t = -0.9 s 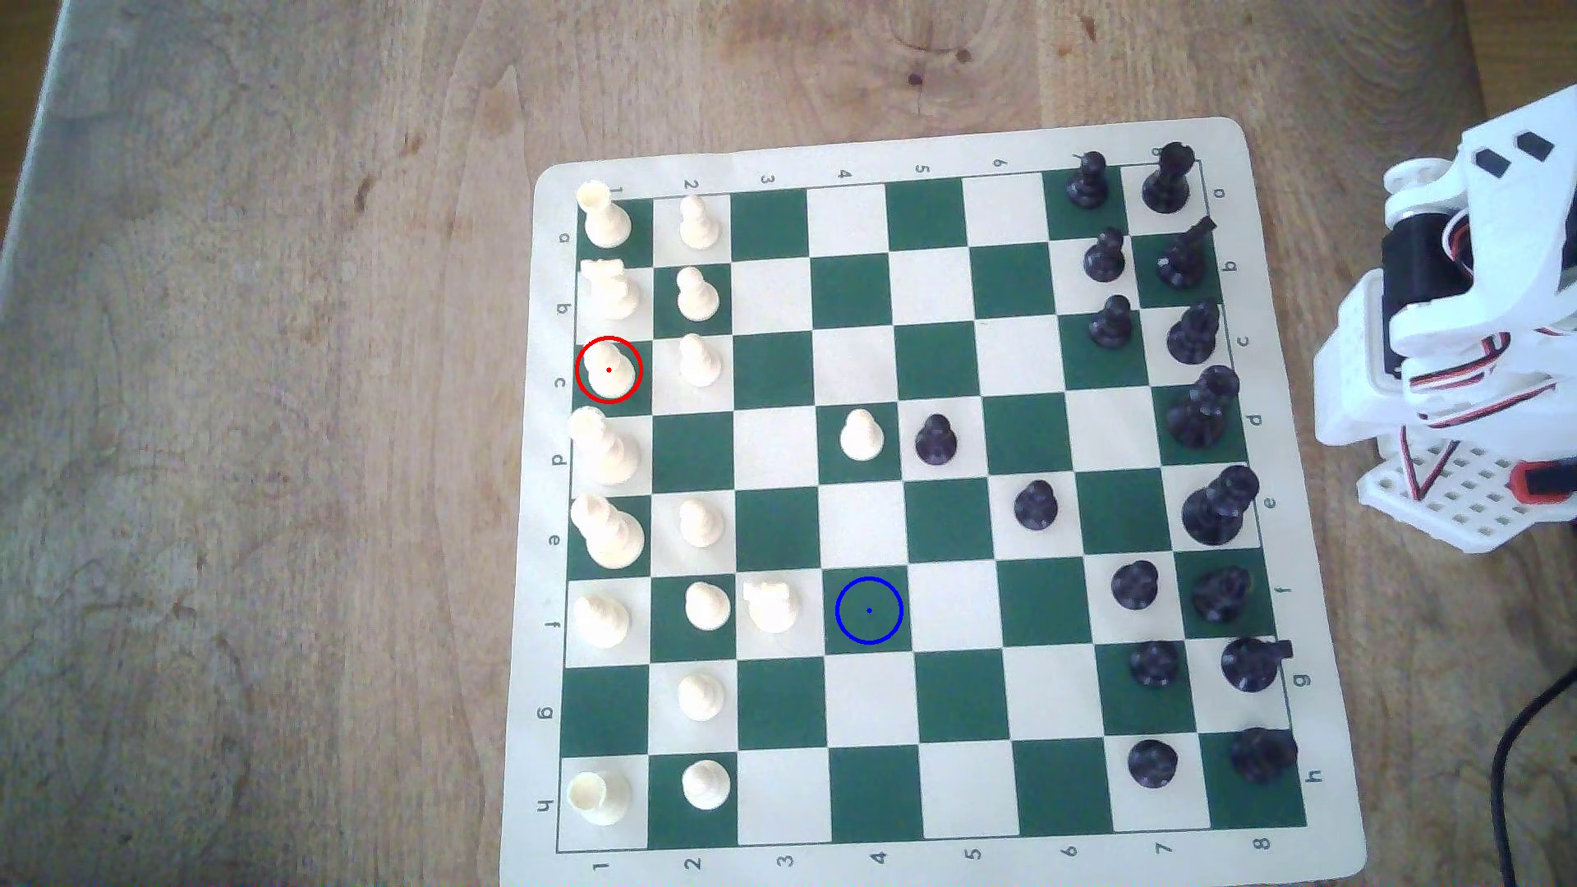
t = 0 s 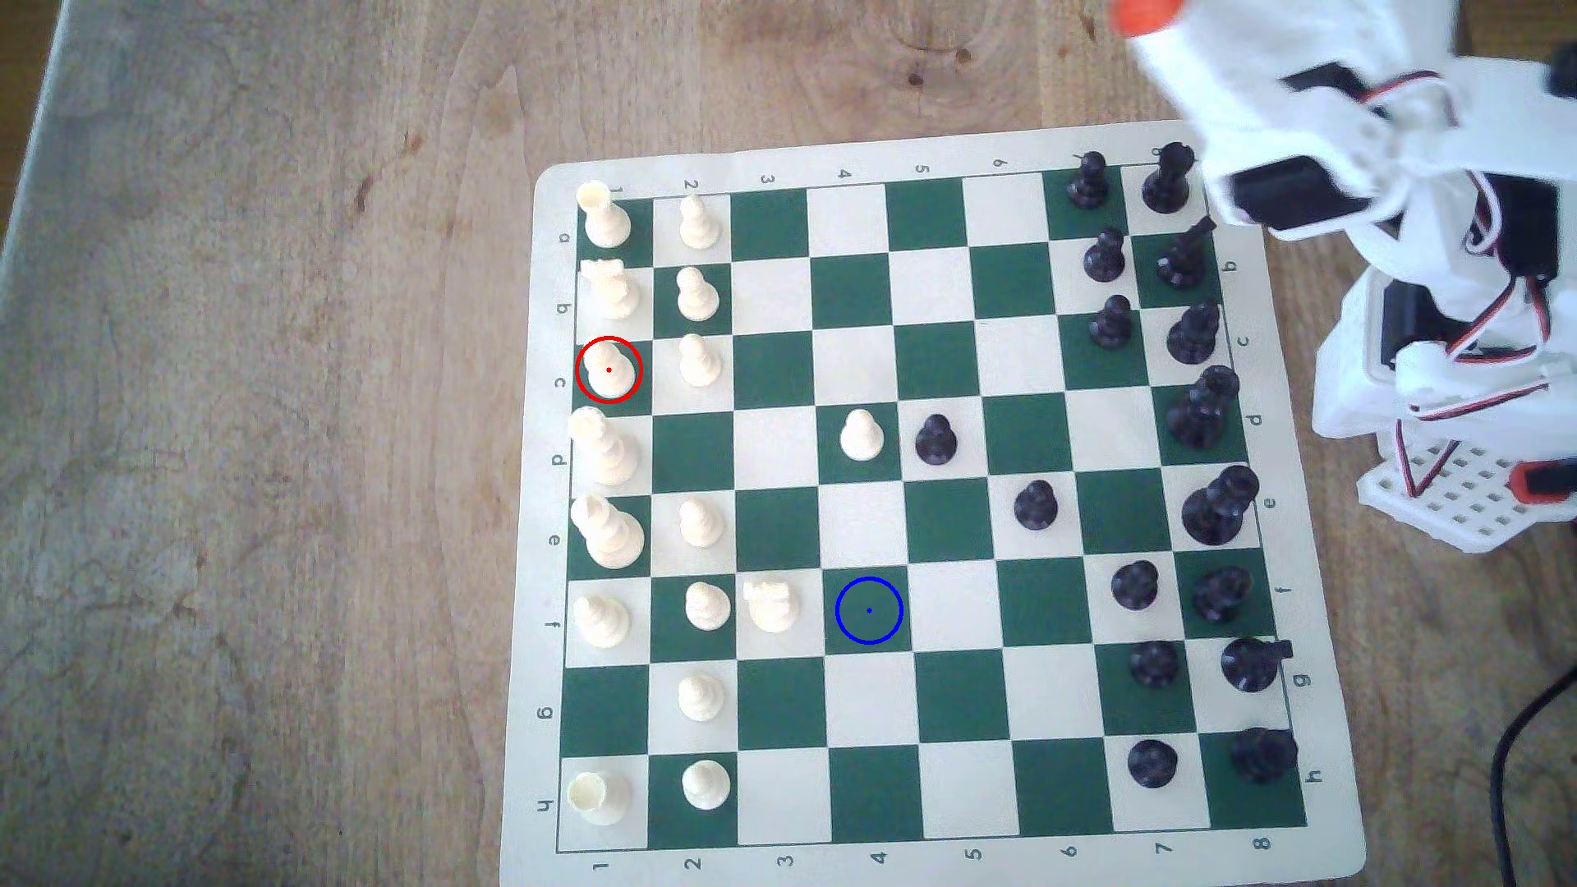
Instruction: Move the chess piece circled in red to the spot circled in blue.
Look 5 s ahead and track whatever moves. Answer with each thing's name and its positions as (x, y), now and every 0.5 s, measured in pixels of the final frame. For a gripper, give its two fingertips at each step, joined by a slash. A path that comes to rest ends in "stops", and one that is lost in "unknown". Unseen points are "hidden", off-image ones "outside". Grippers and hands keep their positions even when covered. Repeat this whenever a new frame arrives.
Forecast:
white chess bishop: (609, 370) (609, 370) (609, 370) (609, 370) (609, 370) (609, 370) (609, 370) (609, 370) (609, 370) (579, 320) (687, 426)
gripper: (1073, 9)/(1073, 8) (813, 151)/(813, 151) (694, 281)/(694, 281) (608, 354)/(613, 328) (584, 346)/(590, 319) (581, 335)/(588, 305) (581, 342)/(589, 310) (588, 372)/(595, 340) (589, 372)/(593, 355) (554, 339)/(559, 321) (678, 427)/(678, 406)

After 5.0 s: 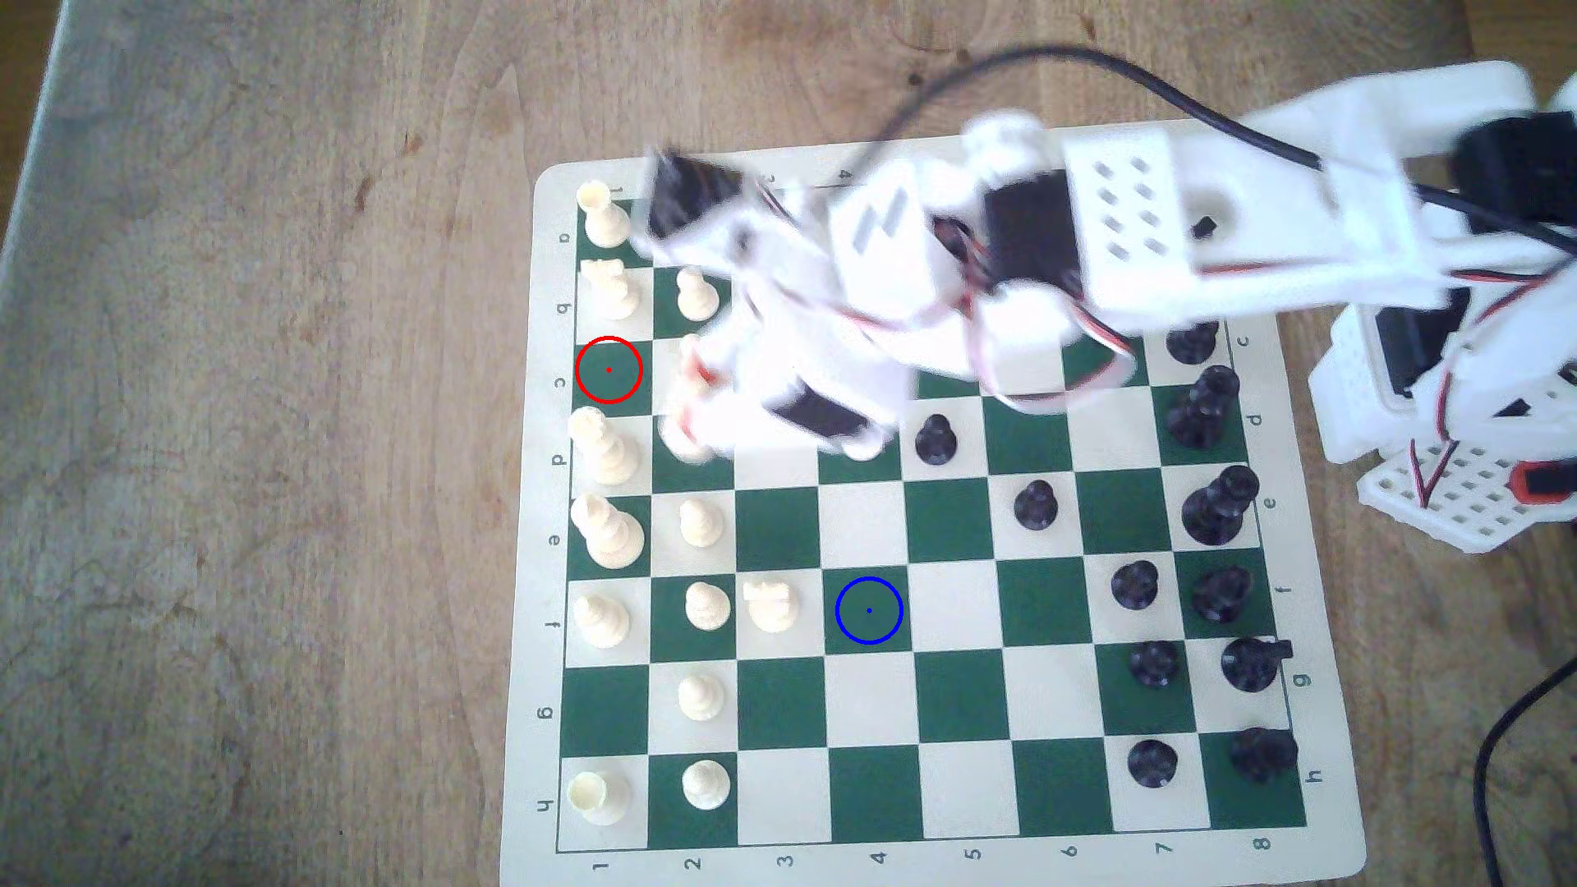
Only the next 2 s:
white chess bishop: (687, 426) (789, 529) (853, 598) stops
gripper: (678, 427)/(678, 406) (827, 609)/(821, 588) (836, 623)/(830, 603) (847, 628)/(842, 608) (848, 620)/(835, 575)

